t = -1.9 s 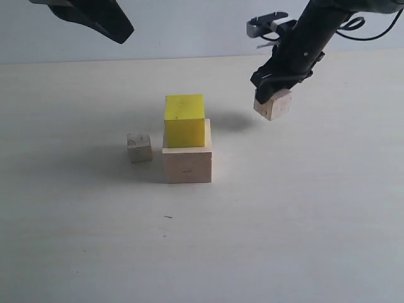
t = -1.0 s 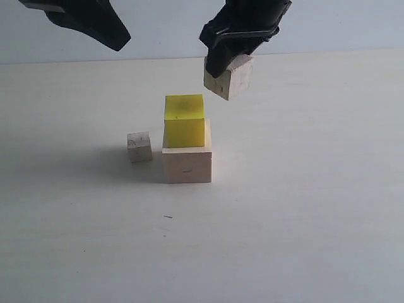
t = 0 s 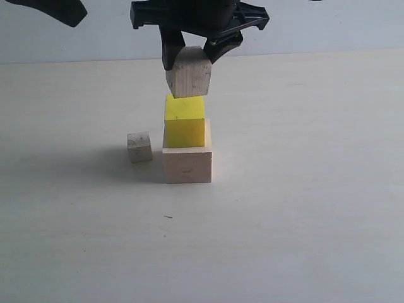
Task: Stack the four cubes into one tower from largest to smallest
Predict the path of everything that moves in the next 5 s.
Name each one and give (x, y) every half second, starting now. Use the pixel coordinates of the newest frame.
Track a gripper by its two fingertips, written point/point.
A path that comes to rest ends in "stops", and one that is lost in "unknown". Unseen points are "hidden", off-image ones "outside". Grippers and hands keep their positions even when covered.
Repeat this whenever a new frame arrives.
medium wooden cube: (188, 71) (183, 74) (184, 78) (185, 82) (186, 85) (186, 85) (187, 86) (188, 90) (188, 92) (185, 85) (184, 87)
robot's left gripper: (82, 21)/(83, 22) (82, 50)/(82, 50) (81, 47)/(81, 47) (84, 47)/(85, 47) (84, 47)/(85, 47) (86, 47)/(86, 47) stops
robot's right gripper: (167, 66)/(204, 65) (161, 67)/(199, 69) (167, 74)/(206, 75) (163, 70)/(202, 71) (165, 79)/(202, 79) (166, 78)/(203, 79) (167, 83)/(204, 83) (168, 85)/(205, 85) (168, 85)/(205, 85) (164, 78)/(202, 79) (162, 80)/(200, 81)

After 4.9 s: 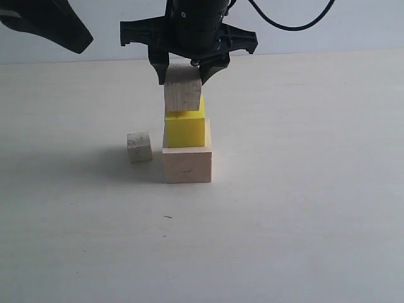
robot's right gripper: (162, 80)/(199, 81) (165, 79)/(202, 79) (166, 85)/(203, 85) (162, 85)/(199, 86) (162, 84)/(199, 85) (164, 81)/(202, 82) (167, 86)/(204, 86) (165, 86)/(202, 87) (165, 86)/(202, 87) (160, 87)/(205, 88) (156, 87)/(206, 89)

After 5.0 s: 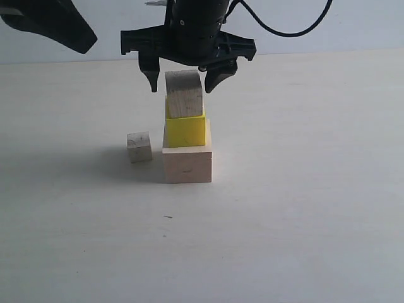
robot's left gripper: (92, 47)/(92, 48) (92, 47)/(92, 48) (116, 97)/(116, 98) (113, 100)/(113, 101) (112, 112)/(118, 145) (122, 106)/(127, 135) (123, 105)/(123, 137) (135, 120)/(134, 151) (137, 126)/(137, 156) (138, 125)/(138, 155) (139, 136)/(139, 164)
robot's right gripper: (156, 87)/(206, 89) (159, 32)/(208, 38) (175, 24)/(175, 24) (263, 48)/(263, 48) (298, 49)/(298, 49) (314, 35)/(314, 35) (320, 30)/(320, 30) stops

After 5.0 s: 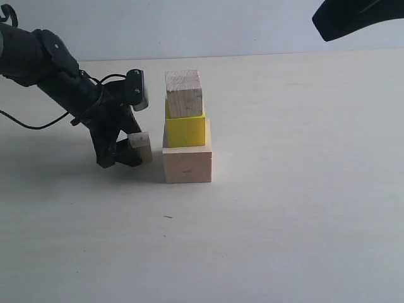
small wooden cube: (140, 147) (125, 127) (112, 88) (122, 39) (136, 16) (155, 33) (174, 51) (182, 58) (182, 60) (184, 65) (181, 64)
robot's left gripper: (139, 136)/(139, 164) (137, 134)/(135, 155) (102, 67)/(103, 93) (106, 6)/(111, 36) (139, 8)/(144, 34) (166, 35)/(171, 57) (173, 42)/(178, 62) (174, 51)/(179, 71) (175, 54)/(180, 74) (176, 59)/(181, 78) (174, 58)/(179, 78)
robot's right gripper: (318, 31)/(318, 31) (317, 31)/(318, 31) (317, 31)/(318, 31) (317, 31)/(318, 31) (316, 32)/(316, 32) (316, 32)/(316, 32) (311, 30)/(311, 30) stops

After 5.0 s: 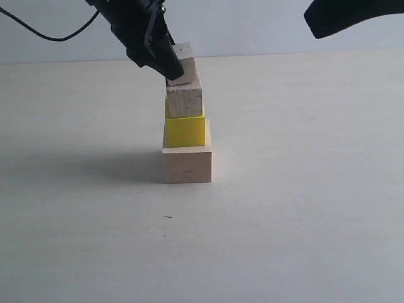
robot's left gripper: (174, 58)/(179, 78) (176, 57)/(181, 77) (173, 58)/(178, 79) (174, 58)/(179, 78) (174, 58)/(179, 78) (174, 58)/(179, 78) (173, 50)/(181, 82) outside (110, 69)/(110, 70) (93, 51)/(94, 52) (93, 51)/(93, 52)
robot's right gripper: (309, 29)/(309, 29) (309, 29)/(309, 29) (309, 29)/(309, 29) (309, 29)/(309, 29) (309, 29)/(309, 29) (309, 29)/(309, 29) (309, 29)/(309, 29) (296, 1)/(296, 1) outside (378, 14)/(379, 14) (379, 14)/(379, 14)

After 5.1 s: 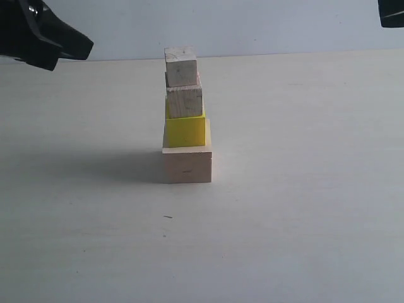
robot's left gripper: (90, 52)/(90, 53) outside outside outside outside outside outside outside stops
robot's right gripper: (379, 14)/(379, 14) (379, 14)/(379, 14) (378, 14)/(379, 14) (378, 15)/(379, 14) (378, 15)/(379, 14) (378, 15)/(378, 15) (378, 15)/(378, 15) (378, 15)/(378, 15) (378, 15)/(378, 15) (378, 15)/(378, 15) (392, 3)/(393, 3)

